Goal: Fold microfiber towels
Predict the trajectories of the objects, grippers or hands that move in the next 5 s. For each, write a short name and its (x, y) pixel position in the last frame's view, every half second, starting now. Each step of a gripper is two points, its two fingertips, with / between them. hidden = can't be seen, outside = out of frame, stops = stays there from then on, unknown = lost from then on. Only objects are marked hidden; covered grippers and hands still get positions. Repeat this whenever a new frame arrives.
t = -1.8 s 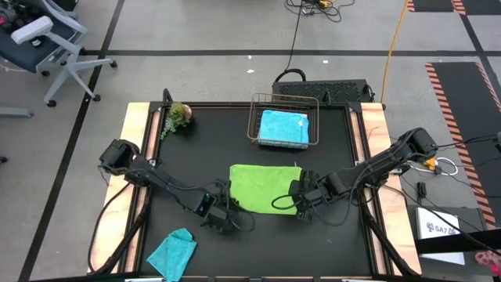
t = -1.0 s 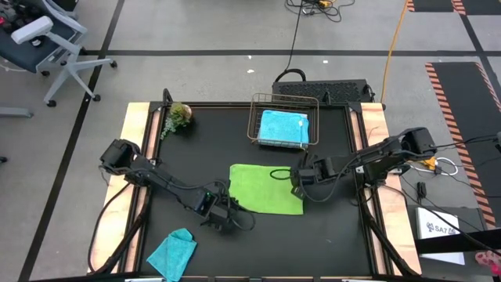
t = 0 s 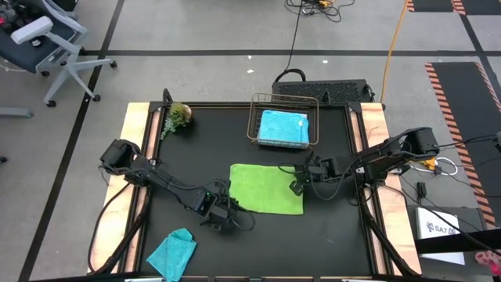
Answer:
green microfiber towel: (266, 189) (273, 189) (286, 193) (293, 196) (297, 198) stops
left gripper: (233, 198)/(230, 197) (251, 192)/(249, 191) (278, 197)/(276, 196) (288, 201)/(286, 201) (290, 204)/(288, 203) (294, 198)/(287, 196) (289, 198)/(282, 195) (283, 201)/(276, 196) (278, 205)/(270, 200) (275, 212)/(268, 205) (278, 209)/(271, 201)
right gripper: (296, 181)/(299, 177) (296, 181)/(299, 177) (296, 181)/(299, 177) (293, 179)/(298, 173) (310, 174)/(314, 168) (319, 171)/(324, 165) (319, 172)/(324, 166) (318, 174)/(323, 168) (317, 176)/(322, 170) (316, 178)/(321, 171) (311, 182)/(315, 176)

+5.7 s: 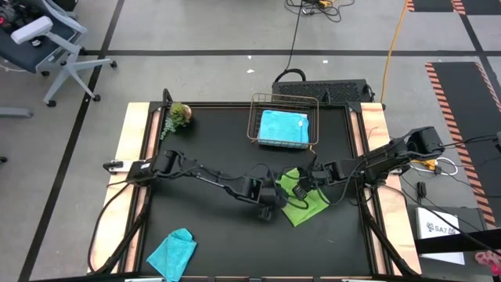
left gripper: (285, 201)/(279, 193) (282, 195)/(276, 189) (280, 189)/(273, 184) (277, 183)/(271, 179) (249, 194)/(242, 188) (224, 203)/(217, 195) (217, 203)/(210, 195) (218, 203)/(211, 195) (219, 203)/(212, 195) (225, 204)/(218, 196) (235, 201)/(228, 193)
right gripper: (301, 189)/(305, 183) (301, 188)/(306, 182) (302, 188)/(307, 181) (303, 187)/(308, 181) (295, 199)/(300, 192) (287, 208)/(293, 201) (282, 207)/(287, 201) (281, 206)/(285, 201) (281, 206)/(284, 202) (283, 200)/(286, 197) (288, 189)/(292, 185)

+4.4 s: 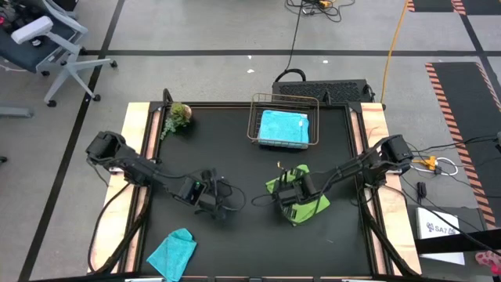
green microfiber towel: (298, 194) (302, 194) (302, 193) (302, 193) (302, 192) (296, 200) (272, 207) (261, 206) stops
left gripper: (223, 204)/(216, 197) (232, 201)/(225, 193) (248, 199)/(242, 193) (264, 196)/(260, 192) (280, 193)/(278, 192) (274, 201)/(272, 200) (252, 212)/(250, 211) (241, 215)/(237, 208) (240, 203)/(233, 197) (240, 205)/(234, 201) (241, 205)/(235, 202)
right gripper: (282, 202)/(284, 200) (287, 190)/(291, 186) (292, 183)/(297, 178) (298, 176)/(303, 170) (304, 168)/(309, 162) (304, 168)/(309, 162) (302, 180)/(307, 174) (293, 204)/(298, 197) (283, 219)/(289, 211) (281, 219)/(286, 211) (279, 219)/(282, 209)

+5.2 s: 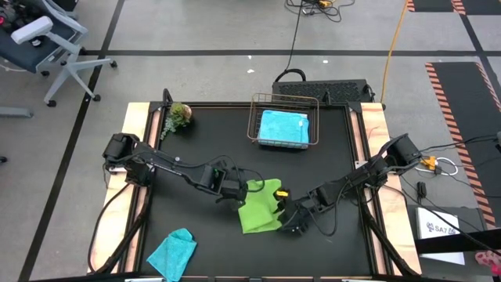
green microfiber towel: (261, 206) (261, 206) (261, 206) (261, 206) (261, 206) (261, 206) (266, 205) (275, 204) (284, 204) stops
left gripper: (242, 205)/(236, 202) (242, 205)/(236, 202) (242, 205)/(236, 202) (242, 205)/(236, 202) (242, 205)/(236, 202) (242, 205)/(236, 202) (242, 205)/(236, 202) (242, 205)/(236, 202) (244, 204)/(238, 201) (250, 204)/(244, 201) (257, 204)/(253, 202)
right gripper: (278, 219)/(280, 208) (276, 220)/(277, 210) (274, 221)/(276, 211) (278, 220)/(279, 210) (277, 222)/(279, 212) (275, 220)/(276, 217) (280, 215)/(282, 212) (290, 213)/(291, 210) (300, 215)/(302, 211) (302, 213)/(305, 207) (306, 203)/(310, 197)

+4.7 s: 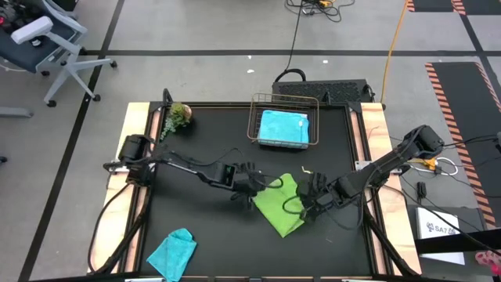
green microfiber towel: (285, 204) (285, 204) (280, 209) (276, 213) (272, 216) stops
left gripper: (253, 205)/(248, 202) (259, 204)/(256, 202) (256, 210)/(253, 208) (252, 216)/(250, 214) (250, 221)/(247, 218) (250, 214)/(245, 208) stops
right gripper: (302, 211)/(306, 204) (309, 198)/(313, 192) (308, 202)/(311, 195) (306, 205)/(310, 199) (304, 210)/(308, 204) (303, 211)/(307, 205) (300, 209)/(304, 203) (297, 214)/(301, 208) stops

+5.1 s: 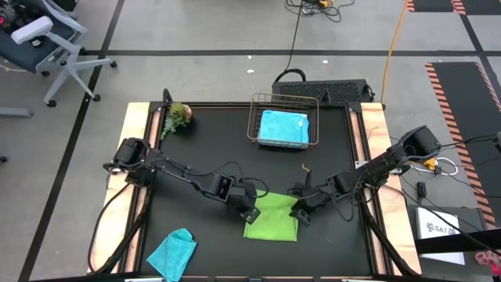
green microfiber towel: (272, 216) (272, 216) (273, 216) (274, 215) (272, 213) (274, 206) (277, 199) (280, 196) (281, 199) (282, 199) (285, 191)
left gripper: (253, 211)/(247, 206) (253, 211)/(248, 207) (255, 211)/(252, 208) (255, 210)/(253, 208) (254, 206)/(251, 205) (256, 197)/(253, 196) (258, 190)/(256, 188) (261, 191)/(258, 189) (259, 200)/(255, 198) (258, 204)/(254, 201) (263, 184)/(260, 182)
right gripper: (294, 213)/(298, 207) (292, 211)/(296, 205) (292, 211)/(296, 205) (292, 211)/(296, 205) (293, 211)/(296, 206) (294, 206)/(298, 200) (297, 204)/(301, 198) (301, 203)/(305, 197) (300, 214)/(303, 208) (299, 219)/(302, 214) (301, 206)/(304, 202)

